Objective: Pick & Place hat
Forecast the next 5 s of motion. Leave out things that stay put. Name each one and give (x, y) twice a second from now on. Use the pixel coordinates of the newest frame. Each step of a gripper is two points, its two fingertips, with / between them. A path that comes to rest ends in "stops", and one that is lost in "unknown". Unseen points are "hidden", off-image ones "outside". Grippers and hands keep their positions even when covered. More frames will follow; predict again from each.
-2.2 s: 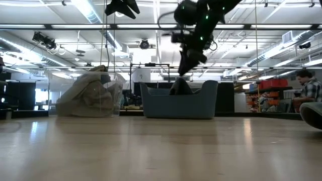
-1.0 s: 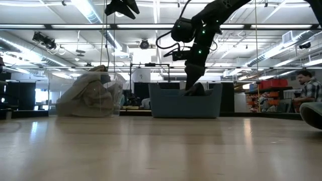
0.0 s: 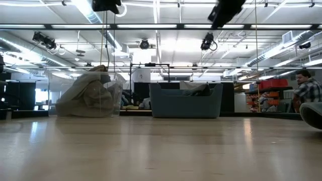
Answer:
black fabric hat: (197, 97) (197, 97) (197, 97) (197, 97) (197, 97) (197, 97) (197, 97) (198, 98) (207, 98) stops
gray knit hat: (314, 115) (314, 115) (313, 116) (310, 118) (290, 70) (222, 41) (201, 58) (184, 83) (194, 87) stops
robot's left gripper: (118, 14)/(121, 6) (105, 5)/outside (104, 2)/outside (104, 2)/outside (104, 2)/outside outside outside outside outside (110, 0)/outside outside
robot's right gripper: (211, 31)/(211, 31) outside/(305, 12) outside outside outside (210, 22)/(209, 22) (195, 46)/(195, 46) (180, 70)/(180, 70) (181, 81)/(179, 80) (189, 72)/(187, 69) (185, 27)/(183, 30)

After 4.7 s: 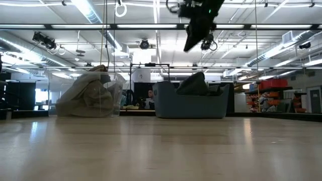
dark olive knit hat: hidden hidden hidden hidden hidden hidden (76, 58) (111, 52) (144, 45) (144, 56) (181, 36)
robot's left gripper: outside outside outside outside outside outside (6, 68)/(7, 67) (126, 49)/(126, 49) (138, 46)/(139, 45) (139, 52)/(145, 46) (147, 37)/(155, 28)
robot's right gripper: (186, 53)/(185, 53) (185, 23)/(181, 27) (185, 17)/(179, 23) (182, 15)/(177, 22) (176, 11)/(172, 18) (176, 10)/(172, 18) outside/(160, 4) (148, 14)/(142, 23) (148, 49)/(146, 51) (160, 61)/(159, 62) (187, 37)/(186, 37)

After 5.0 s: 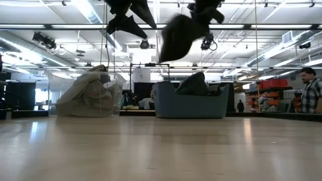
dark olive knit hat: (181, 36) (186, 64) (188, 80) stops
robot's left gripper: (147, 37)/(155, 28) (146, 38)/(155, 29) (146, 39)/(154, 30) (144, 36)/(153, 27) (120, 9)/outside (99, 21)/(103, 12) (91, 42)/(92, 32) (83, 46)/(84, 36) (86, 55)/(87, 46) (88, 56)/(88, 47) (89, 54)/(88, 48)
robot's right gripper: (187, 37)/(186, 37) (191, 57)/(190, 56) (185, 79)/(183, 78) (187, 75)/(183, 73) (200, 10)/(197, 13) outside outside/(231, 8) (248, 9)/(243, 18) (250, 20)/(244, 28) (251, 22)/(245, 31) (249, 39)/(244, 47)

